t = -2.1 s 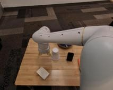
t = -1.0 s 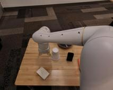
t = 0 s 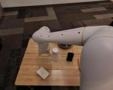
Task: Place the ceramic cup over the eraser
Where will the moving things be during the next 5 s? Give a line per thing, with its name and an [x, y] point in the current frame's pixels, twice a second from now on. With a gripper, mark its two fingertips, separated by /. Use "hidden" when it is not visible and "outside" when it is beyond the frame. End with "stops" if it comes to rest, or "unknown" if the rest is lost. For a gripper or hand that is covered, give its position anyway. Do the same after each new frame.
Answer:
robot's right gripper: [40, 59]/[51, 58] [40, 59]/[51, 58] [40, 59]/[51, 58] [40, 59]/[51, 58] [40, 59]/[51, 58] [40, 59]/[51, 58] [42, 58]/[53, 58] [45, 57]/[55, 57] [48, 55]/[59, 55] [50, 53]/[60, 53] [50, 52]/[60, 52]

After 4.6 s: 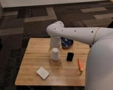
white cup: [56, 54] [56, 54] [56, 54] [56, 54] [56, 54] [55, 54] [55, 53] [55, 50] [57, 48] [61, 47] [65, 49]
robot's right gripper: [50, 53]/[60, 53] [49, 53]/[60, 52] [49, 53]/[59, 53] [50, 54]/[60, 53] [50, 54]/[60, 53] [53, 54]/[57, 53] [54, 52]/[55, 52] [55, 48]/[56, 48] [57, 46]/[58, 46] [61, 45]/[62, 45] [66, 47]/[67, 47]

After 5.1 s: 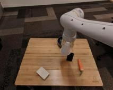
white cup: [66, 49] [69, 50] [71, 51] [71, 52] [70, 53] [70, 56] [70, 57] [69, 57] stops
robot's right gripper: [67, 47]/[68, 47] [70, 48]/[71, 49] [71, 49]/[72, 49] [71, 50]/[72, 50] [71, 52]/[72, 52] [70, 54]/[71, 55] [70, 56]/[70, 56] [68, 56]/[69, 57] [64, 56]/[72, 57] stops

